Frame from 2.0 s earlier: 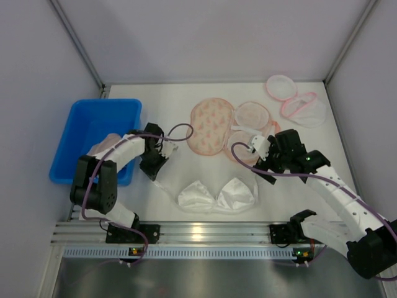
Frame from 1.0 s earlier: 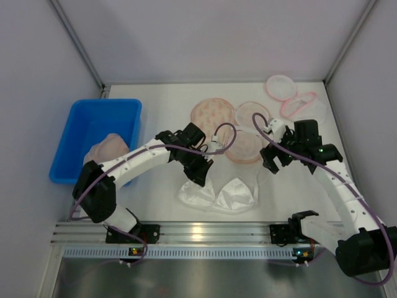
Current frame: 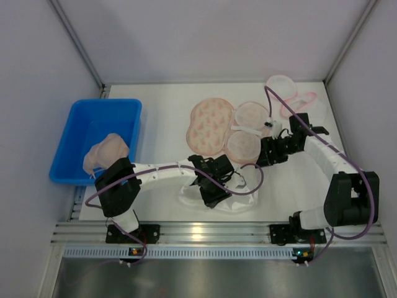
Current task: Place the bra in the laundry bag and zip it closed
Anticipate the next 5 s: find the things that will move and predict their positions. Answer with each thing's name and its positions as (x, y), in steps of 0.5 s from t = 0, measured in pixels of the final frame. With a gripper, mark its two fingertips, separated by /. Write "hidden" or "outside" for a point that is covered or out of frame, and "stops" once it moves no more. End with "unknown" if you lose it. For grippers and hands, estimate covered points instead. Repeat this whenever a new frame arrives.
robot's left gripper: (211, 201)/(213, 207) (215, 201)/(215, 201) (210, 186)/(210, 186) (199, 192)/(201, 196) (196, 171)/(200, 177) (191, 168)/(196, 173) (186, 163)/(192, 168) (184, 160)/(191, 166) (182, 162)/(190, 168) stops
robot's right gripper: (256, 166)/(265, 164) (247, 171)/(252, 171) (246, 172)/(250, 172) (247, 171)/(253, 170) (259, 170)/(266, 166) (266, 167)/(273, 163) (270, 161)/(270, 161) (276, 135)/(276, 135) (249, 144)/(249, 144) (237, 184)/(237, 184) (230, 191)/(236, 181)

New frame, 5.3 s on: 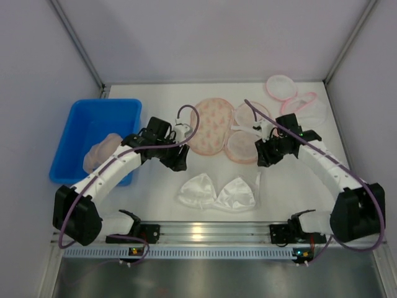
white satin bra: (218, 195) (218, 195) (218, 195) (218, 195) (218, 195) (217, 194) (217, 192) (217, 192) (217, 192) (217, 191) (213, 184)
robot's left gripper: (178, 163)/(186, 168) (177, 162)/(185, 168) (175, 163)/(183, 168) (175, 164)/(183, 169) (174, 164)/(182, 170) (172, 163)/(180, 168) (173, 164)/(181, 169) (170, 166)/(178, 169) (170, 171)/(177, 175) (178, 184)/(183, 188) (187, 189)/(187, 189)
robot's right gripper: (258, 164)/(262, 161) (260, 176)/(266, 172) (258, 176)/(259, 176) (267, 167)/(271, 163) (253, 181)/(259, 175) (259, 175)/(259, 175) (247, 172)/(247, 172) (225, 183)/(226, 181) (238, 166)/(246, 156) (244, 177)/(251, 170) (244, 176)/(251, 171)

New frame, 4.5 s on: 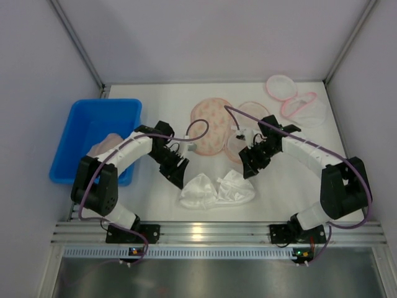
white satin bra: (217, 192) (213, 184) (210, 177) (210, 174) (216, 180) (221, 185) (218, 184) (213, 181) stops
peach patterned laundry bag: (231, 130) (231, 130) (231, 130) (231, 130) (231, 130) (231, 130) (231, 130) (231, 130) (232, 131) (224, 135) (221, 135)
robot's left gripper: (177, 183)/(182, 188) (186, 189)/(187, 190) (180, 161)/(180, 161) (183, 159)/(183, 159) (204, 167)/(204, 167) (209, 169)/(209, 169) (200, 168)/(200, 168) (183, 170)/(184, 170) (175, 168)/(182, 167) (174, 139)/(181, 137) (188, 133)/(194, 132)
robot's right gripper: (245, 177)/(252, 170) (243, 177)/(250, 171) (243, 175)/(251, 170) (241, 177)/(247, 176) (239, 177)/(241, 177) (238, 175)/(242, 176) (243, 169)/(251, 168) (245, 170)/(253, 168) (253, 136)/(255, 135) (237, 150)/(242, 149) (240, 124)/(244, 123)

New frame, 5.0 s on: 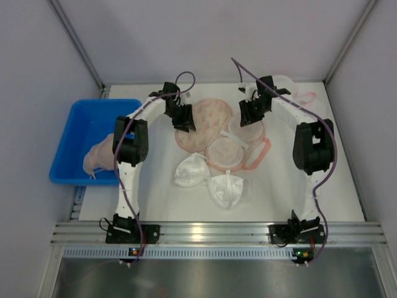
white satin bra: (210, 181) (210, 181) (209, 182) (209, 182) (209, 182) (211, 178) (217, 157) (220, 144) (218, 145) stops
robot's left gripper: (189, 131)/(195, 130) (195, 113)/(203, 112) (177, 119)/(186, 120) (174, 148)/(182, 151) (180, 161)/(186, 165) (182, 171)/(182, 171) (190, 155)/(190, 155) (189, 146)/(189, 146) (182, 145)/(187, 145) (175, 132)/(179, 132) (179, 153)/(182, 153)
robot's right gripper: (241, 126)/(245, 125) (238, 141)/(242, 141) (234, 141)/(244, 141) (241, 177)/(250, 177) (237, 185)/(241, 183) (241, 179)/(241, 179) (241, 149)/(241, 149) (241, 131)/(241, 131) (240, 134)/(248, 131) (248, 135)/(255, 134) (249, 138)/(249, 138)

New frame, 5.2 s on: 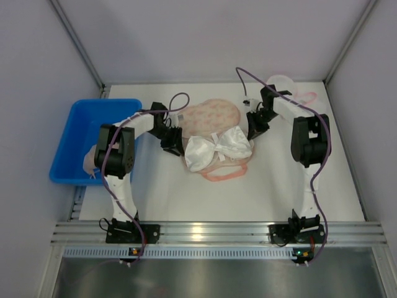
white satin bra: (218, 149) (220, 161) (222, 162) (223, 163) (223, 163) (223, 163) (223, 162) (222, 161) (222, 161) (214, 156) (217, 165)
peach patterned laundry bag: (216, 138) (214, 150) (214, 152) (214, 152) (214, 152) (214, 152) (214, 152) (214, 152) (214, 152) (212, 146) (217, 158)
robot's left gripper: (180, 155)/(184, 155) (180, 170)/(180, 170) (176, 152)/(180, 153) (171, 131)/(178, 130) (171, 135)/(178, 134) (170, 136)/(178, 134) (170, 137)/(177, 135) (170, 135)/(176, 133) (174, 132)/(174, 132) (185, 126)/(185, 126) (194, 172)/(194, 172)
robot's right gripper: (248, 140)/(249, 140) (250, 148)/(250, 148) (248, 141)/(255, 137) (243, 130)/(246, 128) (202, 159)/(207, 149) (196, 158)/(198, 153) (202, 150)/(202, 150) (204, 153)/(207, 145) (212, 131)/(220, 121) (239, 144)/(245, 142) (255, 138)/(260, 138)

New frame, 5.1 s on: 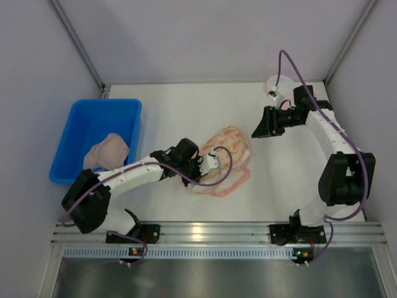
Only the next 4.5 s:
white satin bra: (218, 168) (218, 168) (221, 168) (221, 168) (219, 162) (214, 163) (210, 165) (208, 164) (205, 163) (203, 162)
peach patterned laundry bag: (219, 162) (219, 165) (220, 169) (221, 169) (220, 160) (214, 162) (210, 164) (209, 164) (205, 163) (203, 161)
robot's left gripper: (198, 180)/(198, 180) (195, 174)/(196, 180) (187, 161)/(188, 168) (181, 188)/(182, 193) (185, 144)/(188, 149) (181, 139)/(188, 144) (187, 156)/(195, 158) (195, 162)/(195, 162) (185, 166)/(185, 166) (187, 163)/(187, 163)
robot's right gripper: (252, 137)/(257, 137) (230, 151)/(234, 150) (234, 169)/(239, 168) (234, 130)/(241, 127) (239, 157)/(245, 156) (224, 176)/(229, 174) (224, 170)/(233, 167) (230, 166)/(240, 166) (230, 167)/(240, 169) (218, 168)/(224, 171)

